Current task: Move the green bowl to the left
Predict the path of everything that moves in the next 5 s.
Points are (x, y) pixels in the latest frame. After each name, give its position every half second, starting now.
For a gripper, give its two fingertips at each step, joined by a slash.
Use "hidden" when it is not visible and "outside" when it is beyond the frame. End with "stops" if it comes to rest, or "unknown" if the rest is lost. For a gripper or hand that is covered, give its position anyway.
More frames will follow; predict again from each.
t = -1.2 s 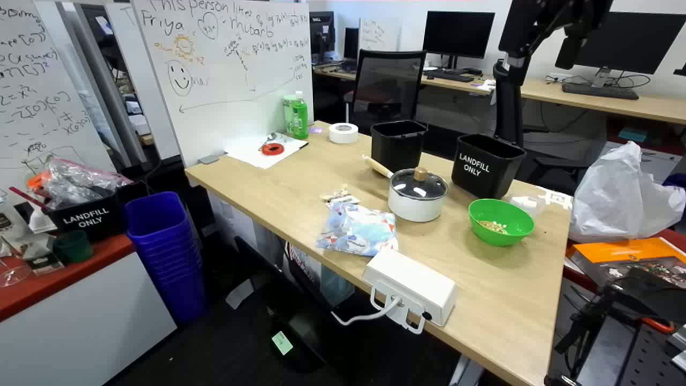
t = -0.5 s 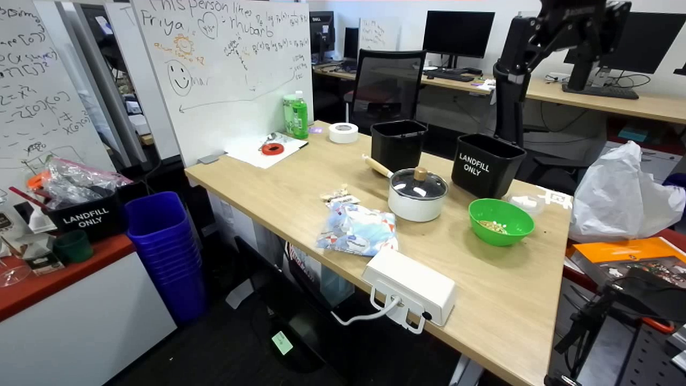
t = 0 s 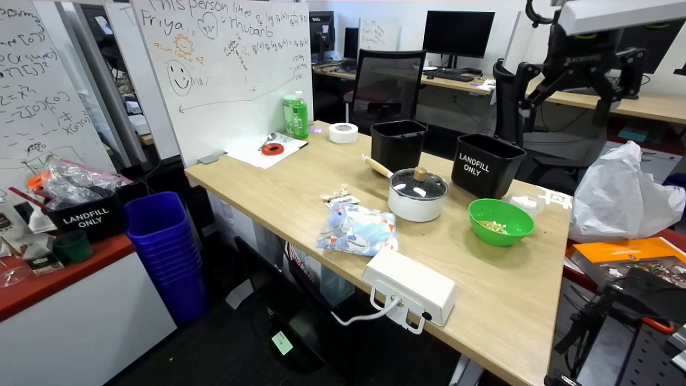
gripper: (592, 124)/(530, 129) (592, 124)/(529, 128) (584, 148)/(523, 144) (574, 178)/(518, 167) (574, 179)/(519, 168) (581, 215)/(532, 203) (578, 218)/(531, 206) (573, 222)/(529, 208) (565, 233)/(526, 216) (556, 234)/(521, 215) (517, 238)/(503, 214)

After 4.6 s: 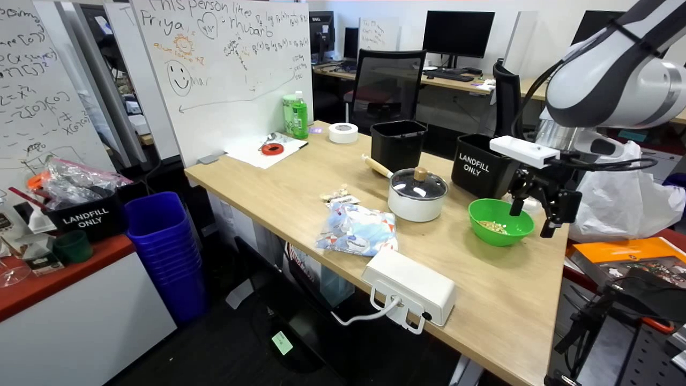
green bowl: (501, 222) (501, 222) (501, 222) (501, 222) (497, 218) (496, 220) (478, 223) (473, 238) (474, 249) (490, 262) (503, 270)
gripper: (546, 236)/(515, 216) (514, 239)/(503, 214) (518, 253)/(507, 225) (509, 247)/(503, 232) (501, 237)/(501, 235) (504, 238)/(503, 237) (492, 237)/(492, 236) (494, 255)/(492, 254) (504, 261)/(502, 260) (520, 269)/(517, 268) (587, 293)/(558, 296)

